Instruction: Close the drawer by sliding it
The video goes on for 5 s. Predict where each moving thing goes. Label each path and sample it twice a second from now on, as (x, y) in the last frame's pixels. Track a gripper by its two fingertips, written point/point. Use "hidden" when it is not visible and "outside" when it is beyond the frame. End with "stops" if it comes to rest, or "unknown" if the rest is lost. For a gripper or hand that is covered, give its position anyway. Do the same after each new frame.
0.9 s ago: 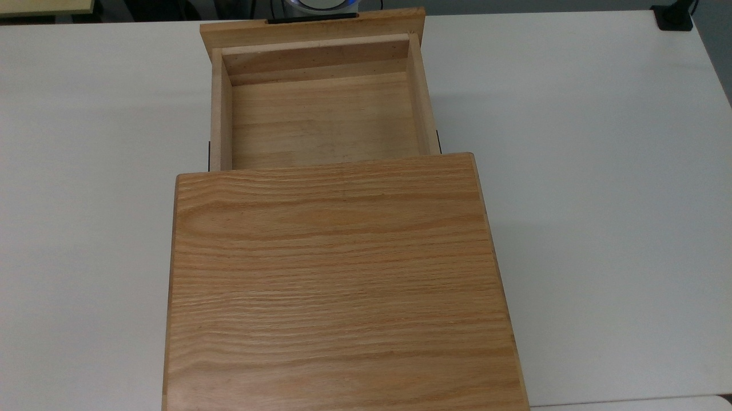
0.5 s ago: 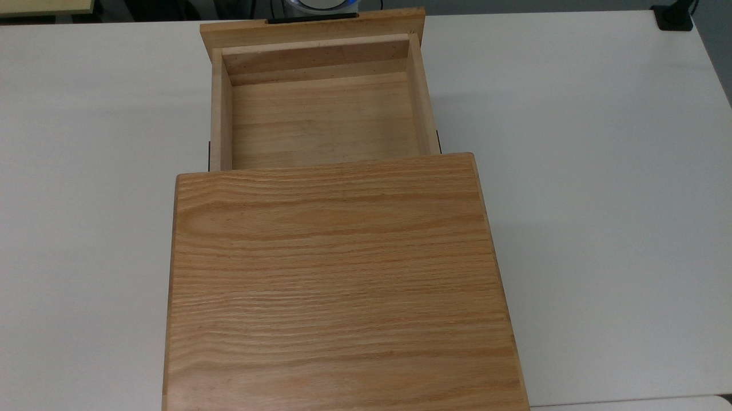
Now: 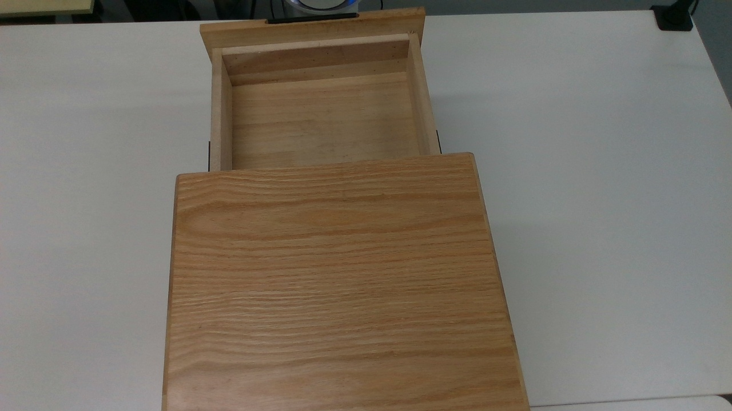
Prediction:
wooden drawer with black handle: (324, 119) (324, 119) (324, 119) (324, 119) (324, 119) (324, 120) (326, 154) (331, 209) (336, 264) (338, 284) (339, 285)
black robot gripper: outside outside outside (295, 18)/(301, 18) outside (307, 22)/(312, 22) (311, 54)/(316, 54) (320, 108)/(326, 108) (328, 160)/(333, 160) (327, 178)/(337, 178) (308, 77)/(335, 79)

